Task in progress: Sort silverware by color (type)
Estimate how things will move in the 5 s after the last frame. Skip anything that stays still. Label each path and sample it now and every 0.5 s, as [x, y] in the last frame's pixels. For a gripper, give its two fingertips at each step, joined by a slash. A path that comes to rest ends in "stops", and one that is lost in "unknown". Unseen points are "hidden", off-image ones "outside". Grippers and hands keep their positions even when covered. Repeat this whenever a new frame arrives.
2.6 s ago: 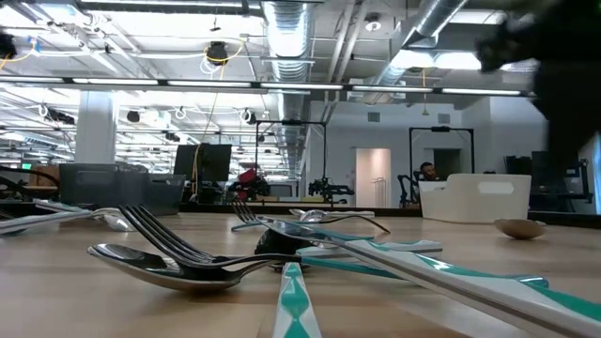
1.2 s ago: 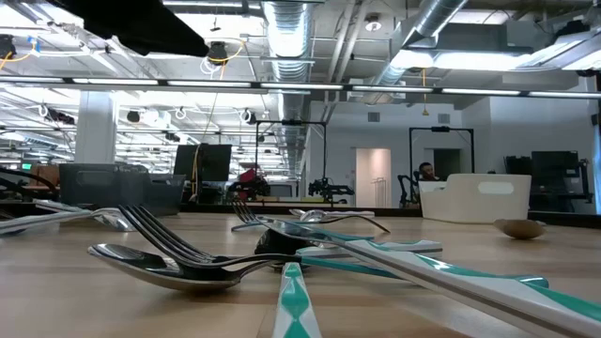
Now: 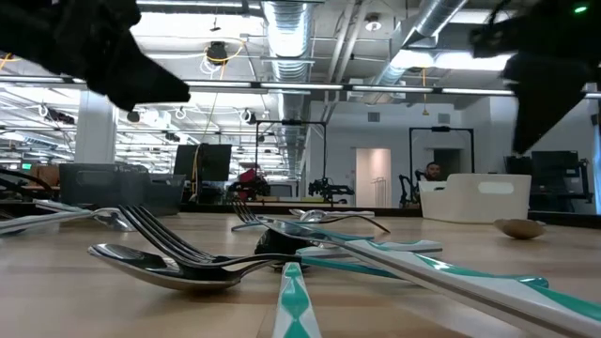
white-handled spoon: [522, 228] [522, 228] [522, 228] [522, 228] [522, 228] [522, 228] [522, 228] [526, 228] [516, 213] [479, 164] [458, 122]
robot's left gripper: [189, 98]/[187, 92] [224, 99]/[227, 97] [212, 86]/[219, 85] [232, 105]/[240, 105] [223, 100]/[231, 100] [206, 84]/[213, 82] [192, 93]/[196, 89] [182, 88]/[189, 89] [173, 92]/[181, 92] [171, 90]/[180, 91] [173, 102]/[181, 103]
robot's right gripper: [520, 146]/[525, 141] [483, 111]/[491, 113] [489, 109]/[498, 108] [480, 122]/[487, 121] [476, 139]/[482, 140] [465, 128]/[466, 133] [498, 140]/[497, 144] [544, 223]/[528, 218] [556, 244]/[547, 241] [453, 137]/[455, 137] [461, 145]/[465, 144]

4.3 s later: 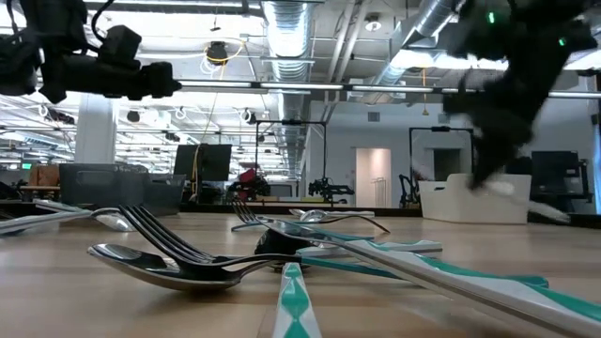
white-handled spoon: [493, 192] [458, 122] hidden hidden hidden hidden hidden hidden hidden hidden hidden
robot's left gripper: [172, 86]/[181, 86] [171, 96]/[179, 97] [171, 93]/[180, 94] [172, 92]/[179, 93] [199, 92]/[199, 85] [163, 85]/[154, 74] [173, 95]/[167, 86] [178, 89]/[175, 82] [185, 69]/[185, 64] [184, 77]/[184, 72] [181, 86]/[181, 83]
robot's right gripper: [471, 185]/[472, 185] [453, 122]/[456, 122] [458, 159]/[471, 155] [436, 129]/[448, 133] [415, 141]/[423, 153] [477, 115]/[478, 139] [396, 139]/[404, 161] [385, 197]/[397, 223] [350, 150]/[369, 176] [304, 155]/[320, 162] [331, 213]/[339, 214]

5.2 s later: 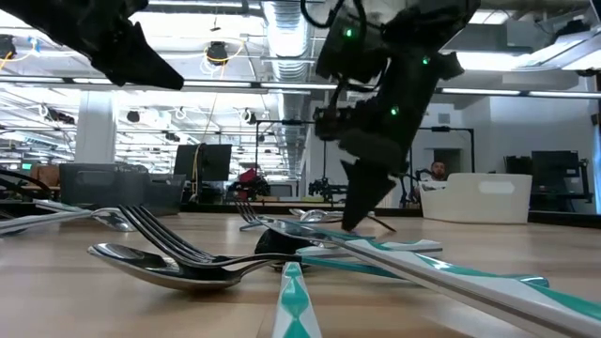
teal-handled fork: [318, 222] [346, 198] [350, 156] [314, 143] [289, 131] [221, 118] [138, 139] hidden hidden hidden hidden
robot's left gripper: [182, 86]/[182, 84] [195, 98]/[198, 96] [243, 88]/[242, 88] [295, 126]/[296, 134] [293, 145]/[293, 147] [211, 134]/[211, 134] [136, 138]/[136, 138] [113, 164]/[114, 165] [143, 157]/[155, 159] [194, 75]/[192, 67] [188, 90]/[184, 88]
robot's right gripper: [348, 228]/[352, 225] [365, 211]/[370, 209] [343, 155]/[347, 156] [332, 153]/[335, 154] [323, 143]/[327, 146] [325, 118]/[334, 120] [338, 110]/[348, 112] [348, 123]/[359, 125] [355, 112]/[365, 115] [495, 145]/[493, 153] outside

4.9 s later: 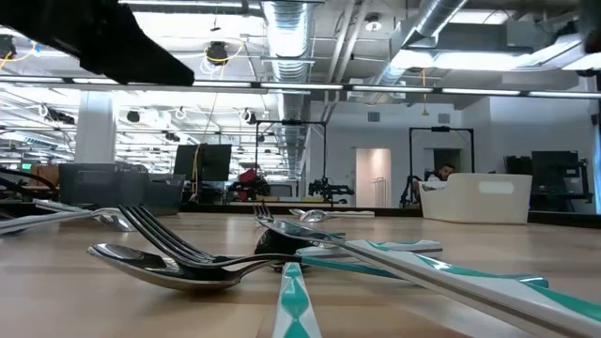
robot's left gripper: [192, 81]/[191, 78] [185, 98]/[182, 96] [180, 105]/[181, 104] [200, 139]/[205, 142] [186, 125]/[193, 127] [194, 107]/[201, 107] [183, 141]/[190, 139] [143, 166]/[147, 163] [104, 177]/[104, 175] [108, 184]/[105, 185] [109, 208]/[107, 212]
robot's right gripper: outside outside outside [335, 163]/[341, 162] [310, 144]/[314, 143] [307, 123]/[316, 127] [262, 136]/[273, 145] [176, 143]/[191, 157] [127, 167]/[147, 182] [136, 188]/[157, 201] [148, 190]/[167, 202]

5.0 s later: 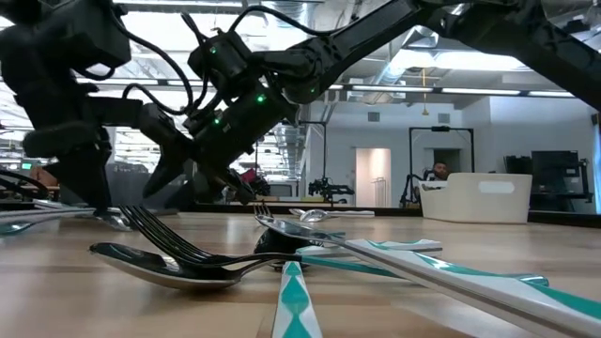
knife with teal-and-white handle: [77, 211] [77, 211] [76, 211] [72, 211] [66, 212] [68, 212] [67, 212] [66, 213] [70, 216] [79, 221] [83, 223]
spoon with teal-and-white handle: [64, 217] [68, 217] [67, 216] [65, 213] [62, 214] [66, 220] [65, 219] [60, 215] [46, 221] [38, 227] [38, 228]
robot's left gripper: [110, 208]/[108, 212] [122, 201]/[120, 202] [121, 211]/[119, 213] [126, 217]/[126, 217] [124, 213]/[124, 213] [117, 189]/[117, 189] [110, 210]/[112, 212] [116, 215]/[116, 215] [123, 210]/[123, 210] [125, 196]/[125, 196] [81, 182]/[77, 178]
robot's right gripper: [148, 190]/[167, 202] [157, 206]/[176, 215] [165, 212]/[182, 213] [164, 213]/[174, 203] [155, 216]/[161, 203] [140, 211]/[148, 197] [157, 200]/[170, 189] [150, 204]/[160, 193] [128, 221]/[135, 209] [135, 226]/[143, 215] [135, 197]/[143, 191]

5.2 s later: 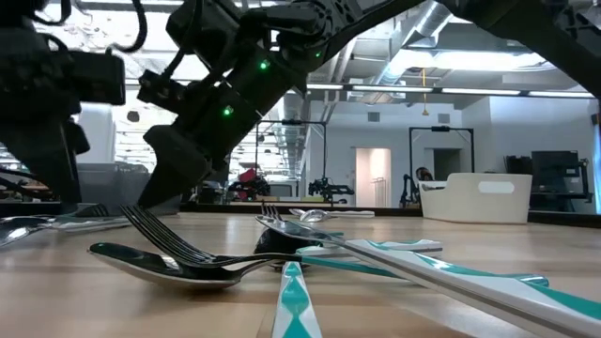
knife with teal-and-white handle: [83, 223] [87, 219] [95, 217] [101, 216] [109, 206] [129, 183] [149, 159] [157, 140] [147, 127] [150, 125] [164, 132]
spoon with teal-and-white handle: [38, 228] [39, 228] [41, 228] [43, 228] [60, 228] [103, 228] [145, 227] [171, 227] stops
teal-handled fork: [58, 217] [58, 217] [58, 217] [58, 217] [60, 217] [64, 217] [69, 218] stops
robot's left gripper: [75, 204]/[67, 196] [68, 231]/[62, 230] [103, 200]/[103, 200] [121, 183]/[121, 183] [131, 132]/[131, 132] [112, 101]/[112, 101] [153, 115]/[146, 111] [160, 129]/[154, 127] [158, 126]/[154, 124] [162, 118]/[150, 112] [160, 138]/[148, 134]
robot's right gripper: [145, 203]/[156, 198] [152, 204]/[164, 200] [174, 222]/[182, 220] [145, 178]/[153, 186] [138, 213]/[143, 215] [208, 159]/[208, 159] [256, 117]/[257, 117] [256, 116]/[257, 116] [252, 92]/[252, 92] [259, 102]/[259, 102] [262, 97]/[262, 97]

